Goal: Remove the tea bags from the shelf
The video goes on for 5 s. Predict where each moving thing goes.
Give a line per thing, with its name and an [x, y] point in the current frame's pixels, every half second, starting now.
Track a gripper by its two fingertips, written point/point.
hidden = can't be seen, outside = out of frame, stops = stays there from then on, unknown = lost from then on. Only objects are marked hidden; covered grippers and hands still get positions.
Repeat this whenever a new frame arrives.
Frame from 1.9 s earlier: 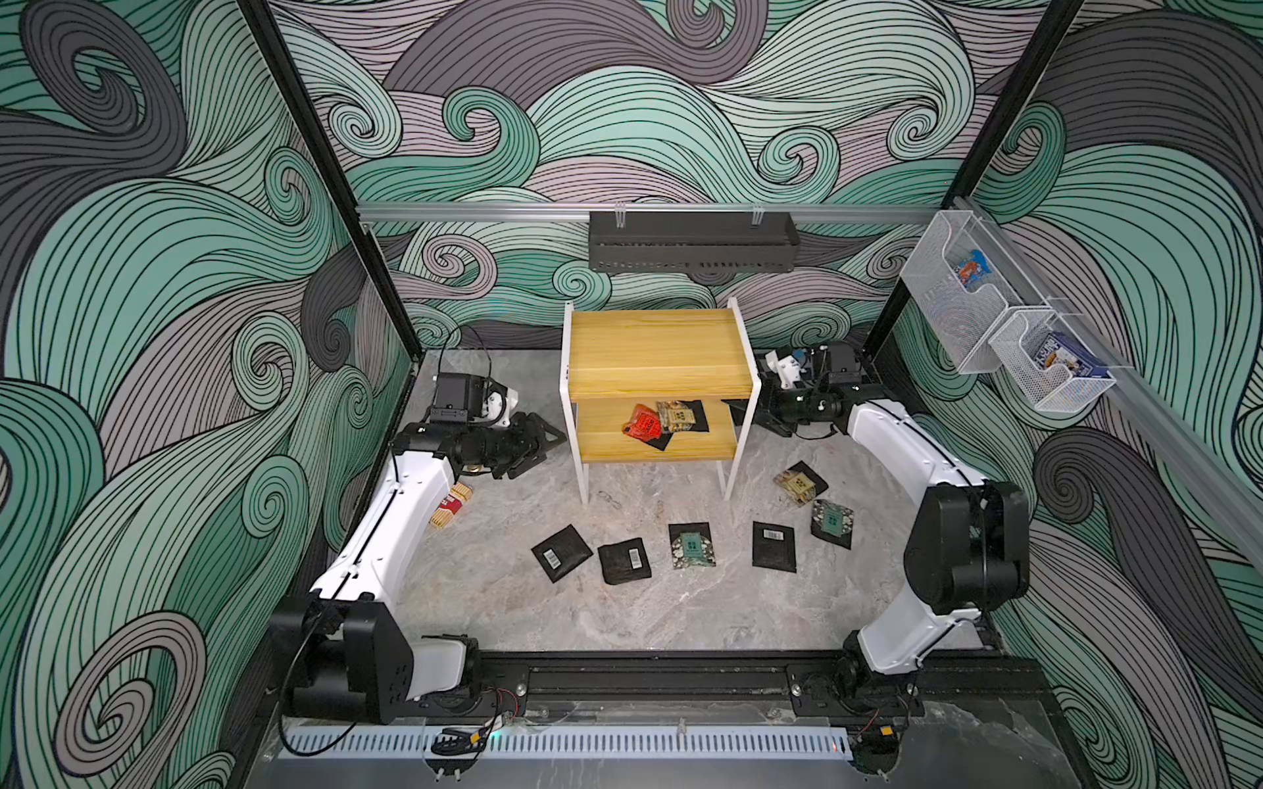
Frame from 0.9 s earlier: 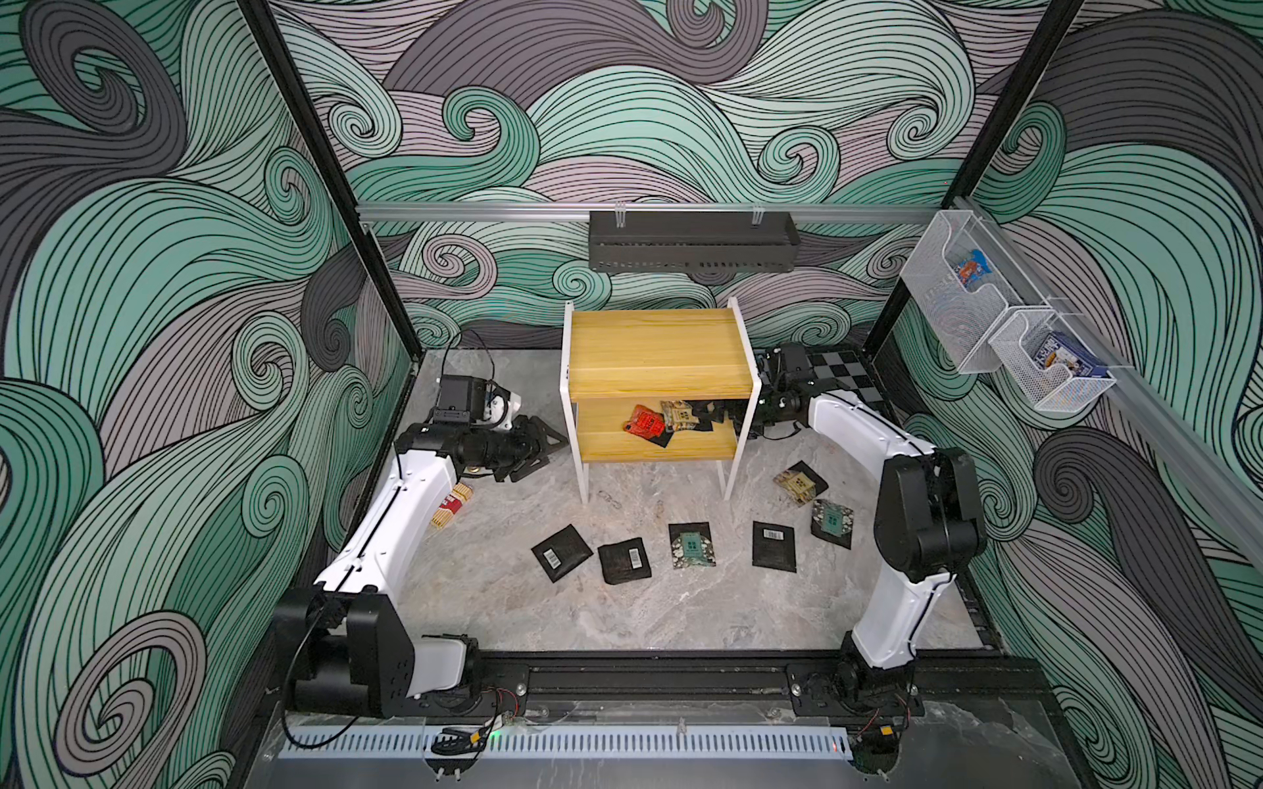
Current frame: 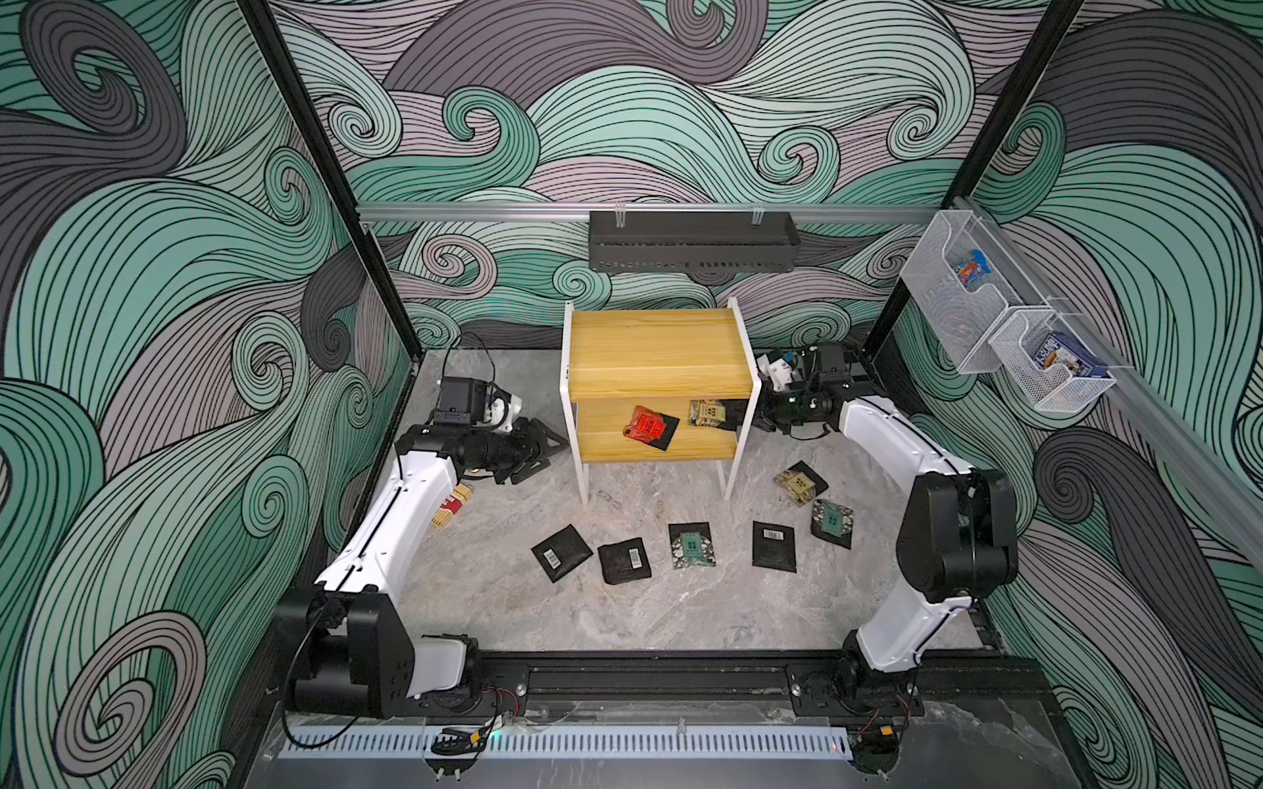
yellow and black tea bag: [712, 414] [714, 414] [715, 414] [726, 414] [759, 414] [776, 429] [762, 453] [755, 465] stops
robot's right gripper: [728, 410]/[733, 414] [731, 407]/[741, 415] [719, 412]/[730, 420] [734, 414]/[735, 415] [769, 412]/[770, 413] [791, 429]/[792, 430] [769, 453]/[770, 454] [762, 465]/[763, 466] [757, 461]/[769, 472] [756, 460]/[774, 474] [762, 446]/[782, 461]

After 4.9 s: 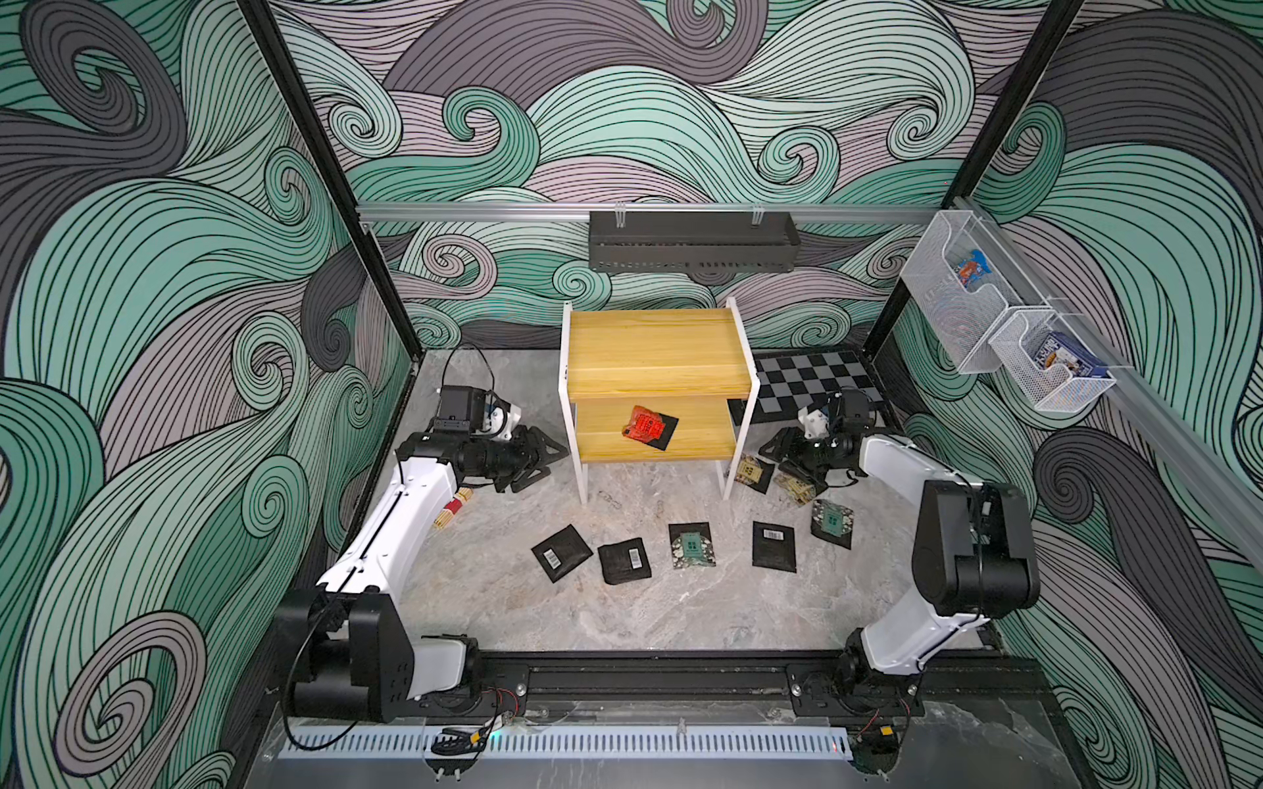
red and black tea bag: [651, 426] [651, 426] [651, 426] [651, 426] [651, 426] [651, 426] [651, 427] [651, 428] [652, 431] [660, 440] [665, 462]
robot's right gripper: [760, 452]/[779, 467] [770, 434]/[792, 449] [766, 453]/[792, 463] [727, 505]/[755, 482] [673, 519]/[698, 466] [645, 481]/[666, 433] [643, 464]/[660, 424] [642, 462]/[654, 432] [648, 462]/[654, 448] [658, 461]/[659, 459] [657, 467]/[658, 466]

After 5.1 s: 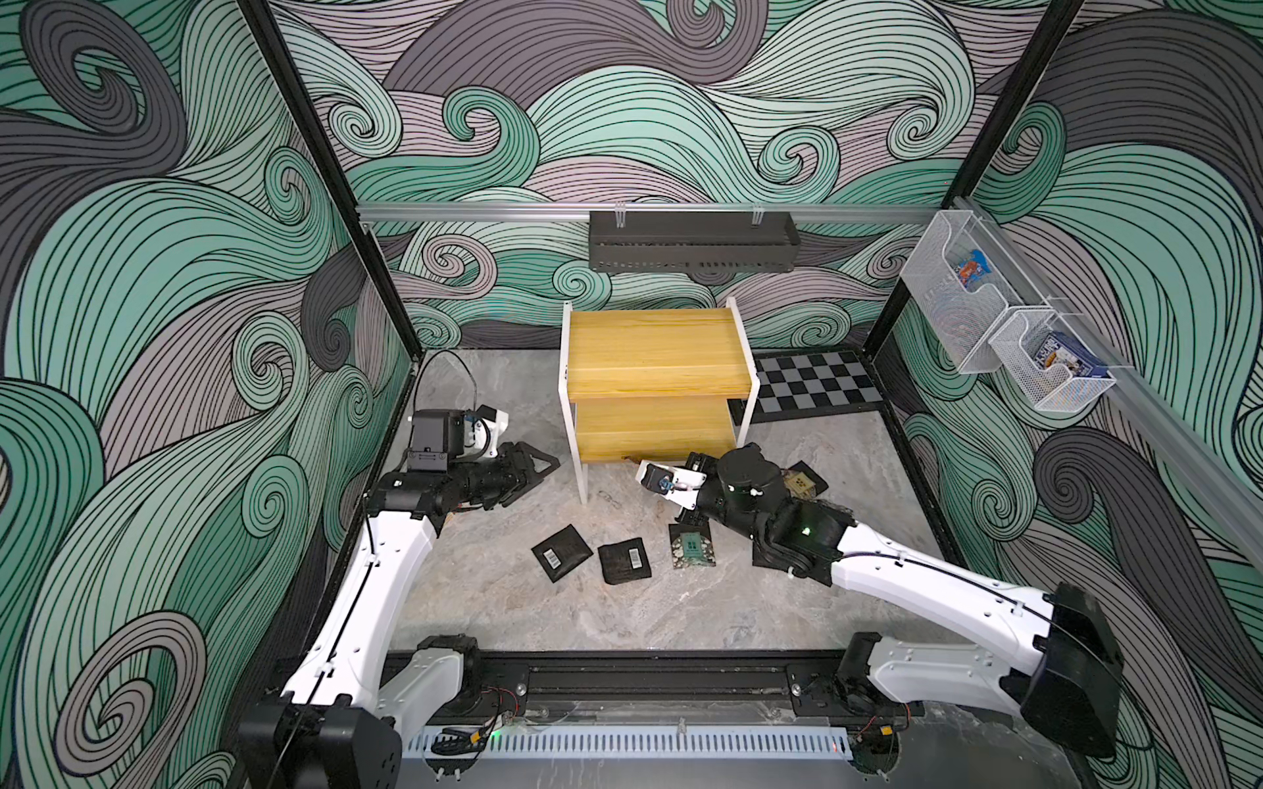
red and black tea bag: [665, 466] [637, 481] [615, 492] [602, 496] [600, 491] [598, 489] [595, 487] [590, 485] [559, 481] [533, 476] [537, 469]
robot's left gripper: [542, 476]/[558, 463] [564, 487]/[574, 468] [577, 488]/[584, 468] [581, 487]/[586, 473] [579, 496]/[587, 475] [579, 497]/[586, 476] [580, 492]/[585, 478] [577, 481]/[577, 480] [535, 472]/[536, 471] [517, 474]/[518, 472] [523, 463]/[525, 460]
robot's right gripper: [656, 469]/[656, 468] [645, 486]/[645, 484] [617, 501]/[618, 499] [602, 501]/[602, 499] [608, 485]/[608, 484] [607, 482]/[608, 480] [600, 490]/[601, 488] [601, 515]/[607, 489] [639, 497]/[655, 463] [668, 497]/[692, 462] [690, 500]/[721, 466]

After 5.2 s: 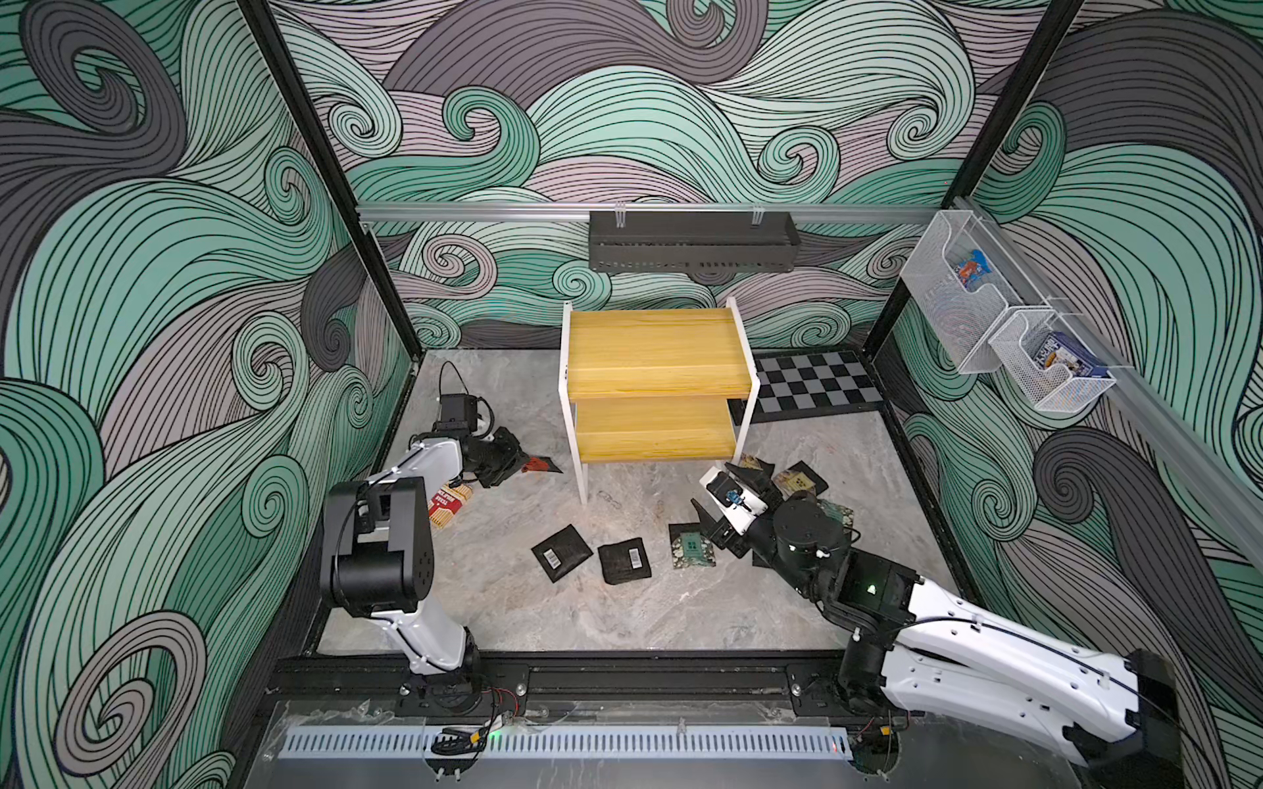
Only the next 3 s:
robot's left gripper: [526, 462]/[529, 458] [528, 464]/[535, 458] [506, 471]/[539, 445] [486, 440]/[526, 417] [450, 432]/[499, 413] [455, 468]/[501, 457] [475, 467]/[519, 463]
robot's right gripper: [694, 501]/[726, 466] [696, 500]/[731, 466] [696, 499]/[741, 459] [718, 449]/[768, 426] [787, 402]/[836, 413] [808, 450]/[858, 462] [785, 455]/[834, 459]

